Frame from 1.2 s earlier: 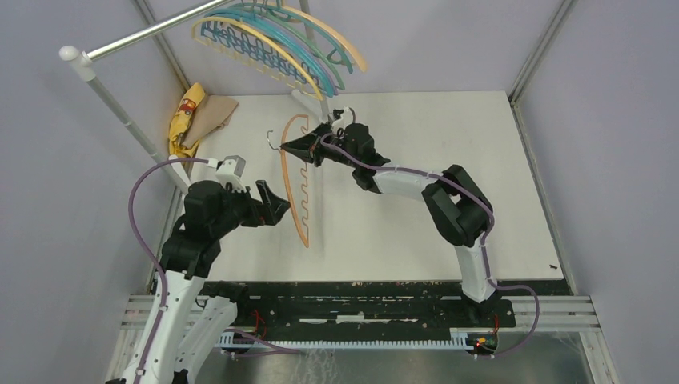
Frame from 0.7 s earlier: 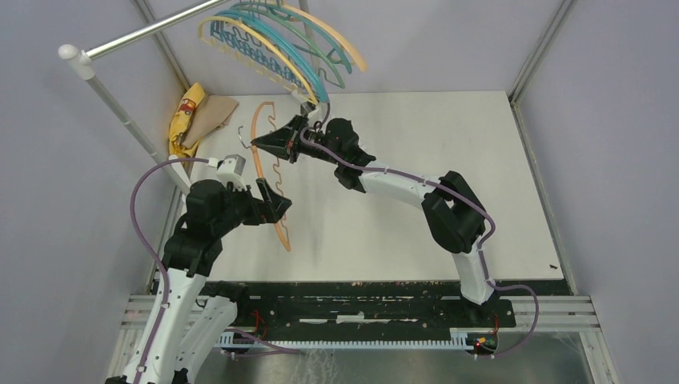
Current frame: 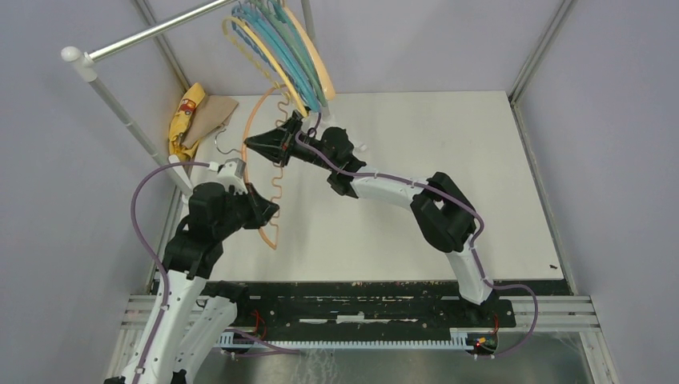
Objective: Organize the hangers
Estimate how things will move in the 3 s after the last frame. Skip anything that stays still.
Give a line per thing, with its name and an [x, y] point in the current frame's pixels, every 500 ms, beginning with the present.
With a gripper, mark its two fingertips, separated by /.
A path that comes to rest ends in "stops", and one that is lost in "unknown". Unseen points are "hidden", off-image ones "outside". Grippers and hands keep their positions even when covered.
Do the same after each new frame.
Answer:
orange plastic hanger: [264, 165] [229, 146] [205, 116] [202, 76] [203, 67] [204, 67] [208, 83]
left gripper: [250, 186]/[279, 208] [232, 170]/[250, 188] [220, 146]/[232, 160] [220, 110]/[232, 123] [220, 98]/[230, 107] [222, 100]/[233, 112] [237, 128]/[254, 166]
right gripper: [244, 140]/[247, 145] [284, 176]/[300, 180] [316, 204]/[341, 205] [335, 217]/[360, 213] [338, 215]/[364, 211] [342, 220]/[368, 216] [362, 220]/[382, 217]

